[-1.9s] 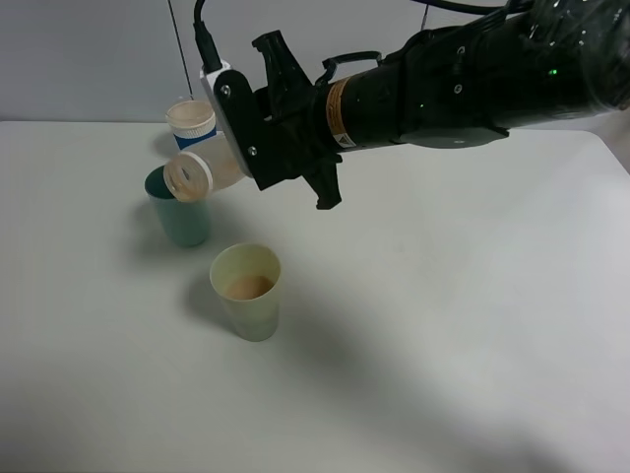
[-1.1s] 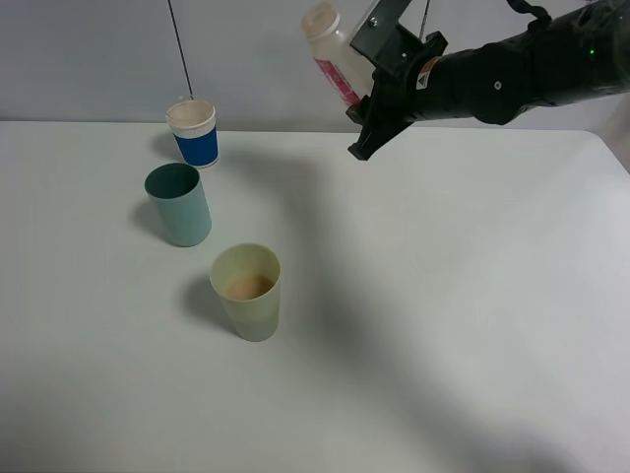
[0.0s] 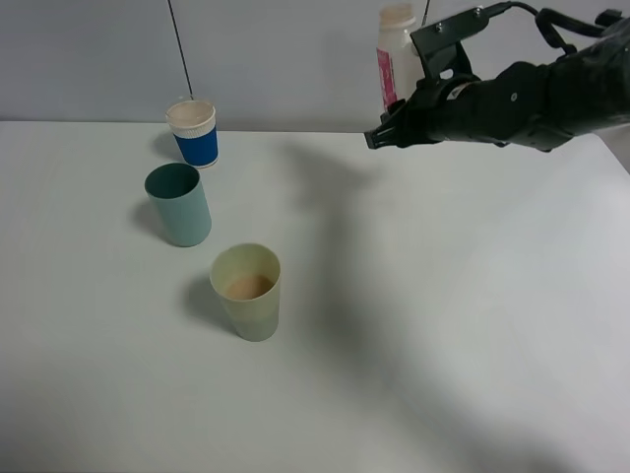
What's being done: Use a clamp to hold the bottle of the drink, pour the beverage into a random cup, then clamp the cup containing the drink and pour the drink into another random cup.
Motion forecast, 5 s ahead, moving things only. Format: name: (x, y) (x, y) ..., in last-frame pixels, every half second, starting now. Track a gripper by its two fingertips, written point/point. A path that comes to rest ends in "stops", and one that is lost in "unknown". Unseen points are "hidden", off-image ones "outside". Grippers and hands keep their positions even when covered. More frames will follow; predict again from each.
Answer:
clear bottle with pink label: (400, 66) (419, 117) (427, 118) (429, 128) (431, 144) (437, 147) (438, 145) (435, 148) stops
right gripper: (382, 114)/(421, 101) (398, 159)/(440, 152) (403, 158)/(445, 156) (404, 163)/(446, 163) (405, 173)/(446, 176) (411, 174)/(452, 177) (413, 170)/(454, 173) (410, 171)/(451, 175) (407, 175)/(452, 176) (404, 178)/(454, 176) (401, 162)/(460, 161)

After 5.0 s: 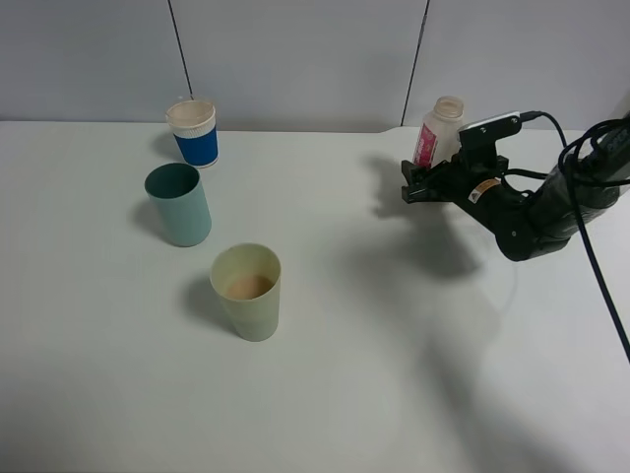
right gripper: (402, 164)/(460, 163) (400, 146)/(459, 144) (424, 146)/(481, 144) (454, 122)/(511, 120) (486, 77)/(542, 75) (514, 48)/(571, 44) (525, 89)/(591, 75) (542, 158)/(606, 136) (590, 217)/(628, 197) outside outside

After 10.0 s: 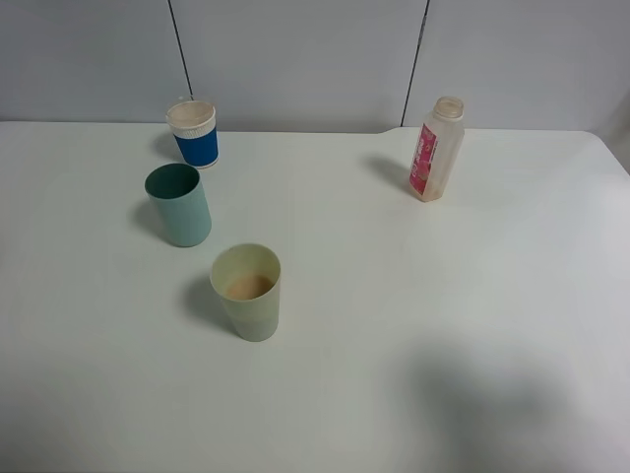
left gripper: outside (30, 100)/(1, 82) (68, 146)/(12, 124) (102, 198)/(41, 176) (136, 250)/(70, 229) (165, 289)/(102, 261) (189, 313)/(136, 268) (207, 331)/(161, 277) (218, 343)/(177, 287) (229, 352)/(193, 294) (243, 349)/(212, 285)

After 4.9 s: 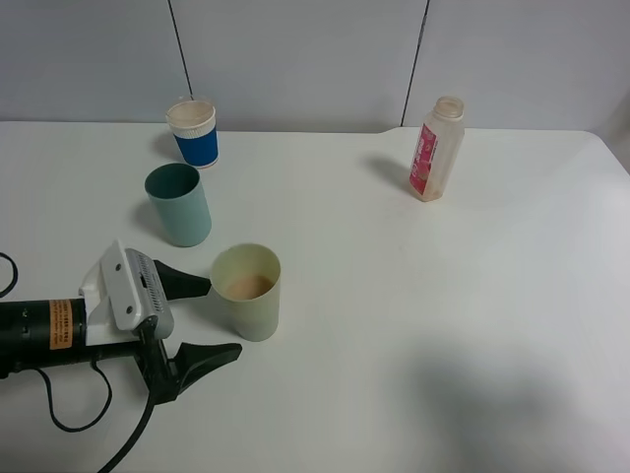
pale yellow-green cup: (248, 291) (248, 291) (248, 291) (248, 291) (248, 291) (248, 291) (254, 291) (259, 288) (265, 289) (268, 291) (266, 285)
left gripper: (241, 350)/(211, 286) (254, 343)/(222, 280) (261, 333)/(227, 270) (262, 336)/(228, 272) (276, 334)/(245, 269) (284, 331)/(255, 267) (289, 336)/(262, 271) (294, 324)/(266, 267) (296, 323)/(272, 271) (295, 326)/(275, 275) (294, 319)/(271, 270)

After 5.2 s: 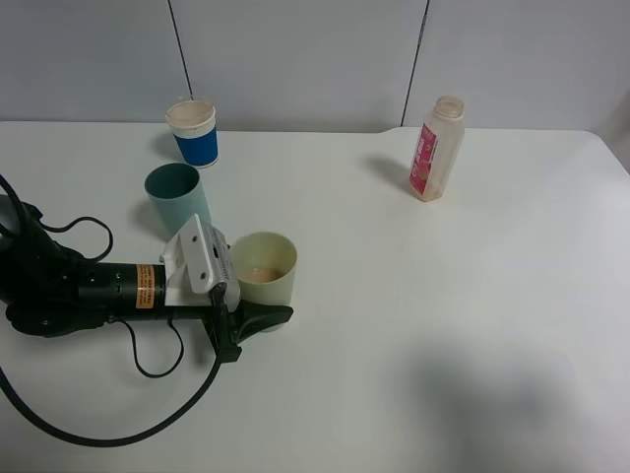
pale yellow-green cup: (264, 280) (234, 269) (187, 252) (140, 236) (108, 232) (75, 222) (64, 174) (57, 154) (58, 165) (63, 160) (76, 160)
left gripper: (293, 312)/(269, 265) (268, 296)/(237, 256) (226, 276)/(186, 244) (183, 255)/(135, 233) (152, 247)/(102, 229) (121, 234)/(70, 219) (111, 187)/(60, 175) (105, 169)/(54, 157) (103, 184)/(54, 171) (104, 180)/(58, 166) (116, 180)/(71, 166)

